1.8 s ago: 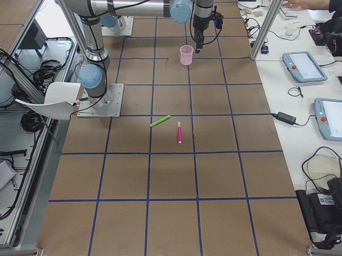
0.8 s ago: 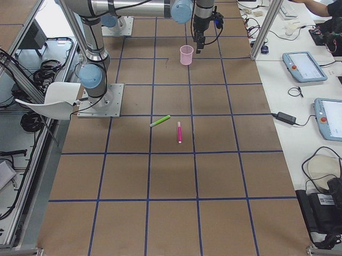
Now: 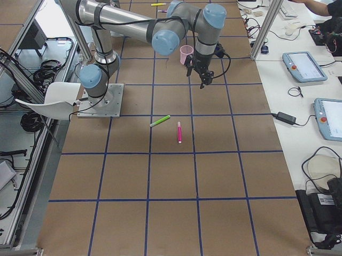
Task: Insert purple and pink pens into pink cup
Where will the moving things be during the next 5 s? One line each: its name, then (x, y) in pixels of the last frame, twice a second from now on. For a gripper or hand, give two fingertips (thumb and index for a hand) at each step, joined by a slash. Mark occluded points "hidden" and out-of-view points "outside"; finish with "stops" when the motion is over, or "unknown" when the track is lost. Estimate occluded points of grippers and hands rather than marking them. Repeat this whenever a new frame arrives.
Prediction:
pink pen: (180, 132) (180, 132) (180, 132) (180, 132) (180, 132) (180, 132) (180, 132) (179, 132) (179, 132) (182, 112) (188, 85)
right gripper: (188, 76)/(201, 88) (185, 110)/(203, 117) (181, 130)/(200, 132) (177, 140)/(195, 140) (175, 142)/(191, 142) (173, 141)/(189, 140) (172, 140)/(187, 139) (173, 139)/(184, 138) (175, 138)/(182, 138) (179, 116)/(185, 116) (185, 87)/(190, 87)
human hand: (292, 1)/(287, 0) (292, 1)/(287, 0) (292, 1)/(287, 0) (292, 1)/(287, 0) (300, 7)/(295, 7) (311, 17)/(307, 18) (323, 26)/(318, 29) outside outside outside outside

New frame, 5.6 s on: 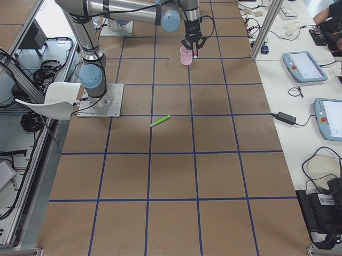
pink pen: (194, 50) (192, 49) (189, 48) (186, 48) (186, 51) (186, 53) stops
right gripper: (192, 49)/(197, 49) (189, 48)/(194, 48) (187, 46)/(191, 46) (186, 45)/(190, 45) (188, 44)/(195, 45) (191, 44)/(201, 45) (193, 43)/(205, 44) (194, 40)/(201, 44) (194, 38)/(198, 43) stops

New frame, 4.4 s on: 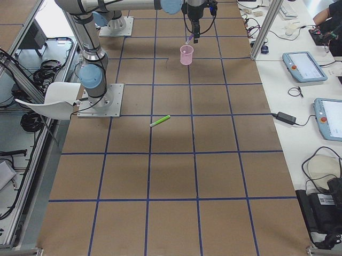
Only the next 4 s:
purple pen: (191, 37) (189, 44) (189, 48) (188, 52) stops

